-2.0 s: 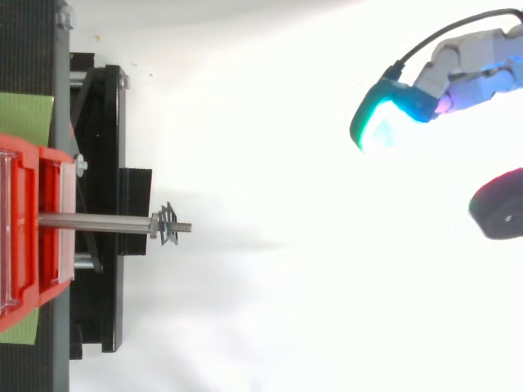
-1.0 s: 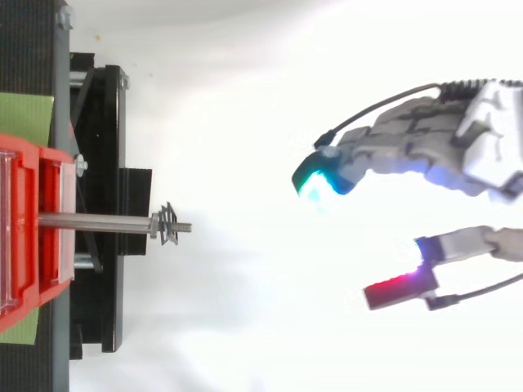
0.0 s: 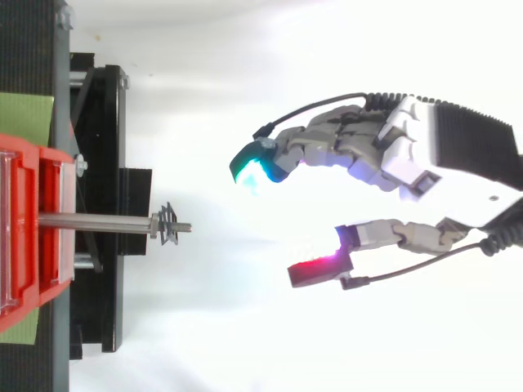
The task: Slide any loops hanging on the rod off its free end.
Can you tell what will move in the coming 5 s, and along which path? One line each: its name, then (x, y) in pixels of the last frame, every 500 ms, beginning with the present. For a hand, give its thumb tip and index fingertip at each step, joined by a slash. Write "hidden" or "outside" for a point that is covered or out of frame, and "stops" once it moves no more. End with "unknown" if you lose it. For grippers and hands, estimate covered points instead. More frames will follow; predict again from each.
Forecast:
five-fingered robot hand: (288, 269)/(244, 187) (253, 268)/(210, 198) (230, 270)/(181, 205) (211, 275)/(151, 208) (202, 278)/(133, 212) (199, 277)/(128, 212) (192, 280)/(120, 214) (191, 285)/(129, 223) (190, 290)/(137, 232) (189, 280)/(143, 230) (188, 274)/(147, 229)

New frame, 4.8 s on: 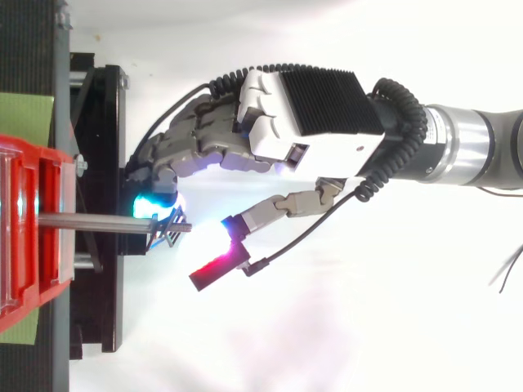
black rectangular loop: (155, 232) (155, 232) (156, 232) (157, 234) (160, 233) (166, 227) (177, 227) (187, 226) stops
black rectangular loop: (168, 227) (168, 227) (169, 229) (169, 231) (173, 234) (188, 234) (212, 227) (230, 216) (247, 213) (260, 218) (270, 224)
black rectangular loop: (176, 225) (177, 225) (177, 228) (177, 232) (180, 235) (195, 236) (218, 228) (235, 219) (251, 217) (263, 223) (272, 229)
five-fingered robot hand: (188, 274)/(147, 229) (188, 274)/(147, 229) (185, 273)/(155, 232) (185, 274)/(161, 236) (189, 279)/(166, 240) (203, 283)/(179, 243) (226, 276)/(199, 235) (242, 266)/(218, 224) (255, 262)/(233, 223) (265, 264)/(245, 229) (274, 268)/(257, 239)

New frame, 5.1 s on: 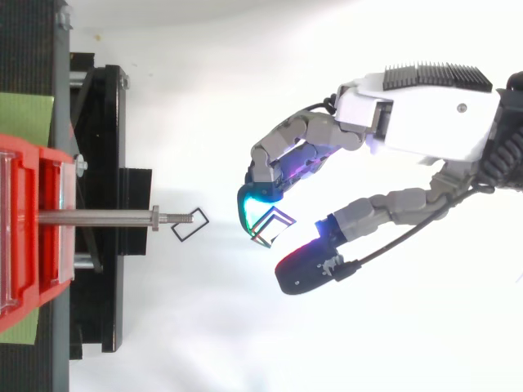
black rectangular loop: (271, 225) (268, 221) (270, 222) (276, 227) (278, 229) (280, 231) (280, 232) (280, 232) (281, 230) (281, 225) (282, 220)
black rectangular loop: (274, 230) (270, 229) (272, 231) (278, 234) (280, 235) (281, 236) (280, 237) (280, 238) (280, 236) (282, 234) (291, 243)
five-fingered robot hand: (276, 269)/(259, 241) (276, 264)/(266, 246) (279, 267)/(272, 250) (286, 277)/(274, 253) (290, 283)/(274, 254) (294, 287)/(275, 255) (294, 286)/(275, 256) (293, 285)/(275, 255) (293, 282)/(275, 254) (291, 272)/(277, 250) (282, 241)/(284, 249)

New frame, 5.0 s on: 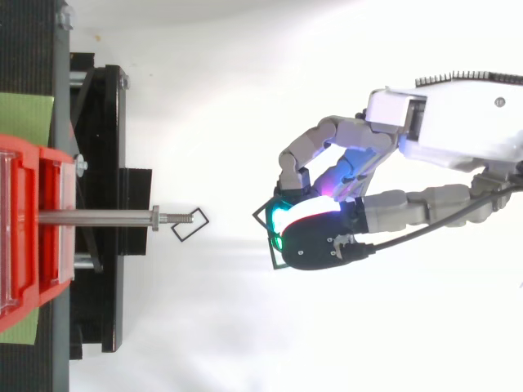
black rectangular loop: (282, 220) (291, 227) (297, 278) (297, 269) (297, 261) (293, 258) (293, 252) (292, 256) (286, 233) (291, 228) (294, 225)
black rectangular loop: (291, 243) (309, 249) (303, 256) (302, 249) (301, 241) (295, 241) (295, 238) (294, 243) (295, 247) (308, 245) (320, 248)
five-fingered robot hand: (282, 241)/(284, 249) (298, 265)/(291, 251) (311, 282)/(292, 252) (311, 284)/(292, 253) (312, 286)/(292, 253) (302, 274)/(289, 252) (297, 263)/(289, 252) (298, 264)/(289, 251) (305, 275)/(288, 251) (301, 269)/(289, 251) (303, 269)/(294, 254)

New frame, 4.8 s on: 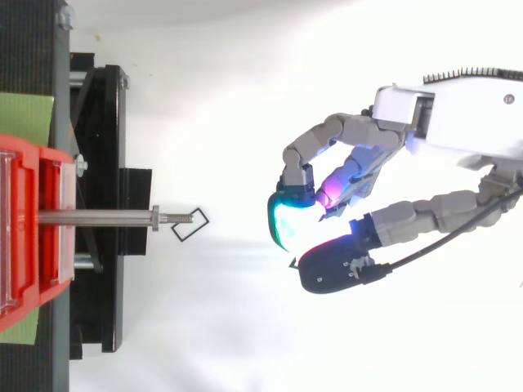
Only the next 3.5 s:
black rectangular loop: (315, 244) (328, 255) (340, 265) (336, 273) (315, 274) (311, 275) stops
five-fingered robot hand: (298, 265)/(289, 251) (311, 276)/(301, 260) (323, 287)/(313, 269) (320, 293)/(308, 275) (302, 297)/(285, 276) (298, 300)/(279, 278) stops

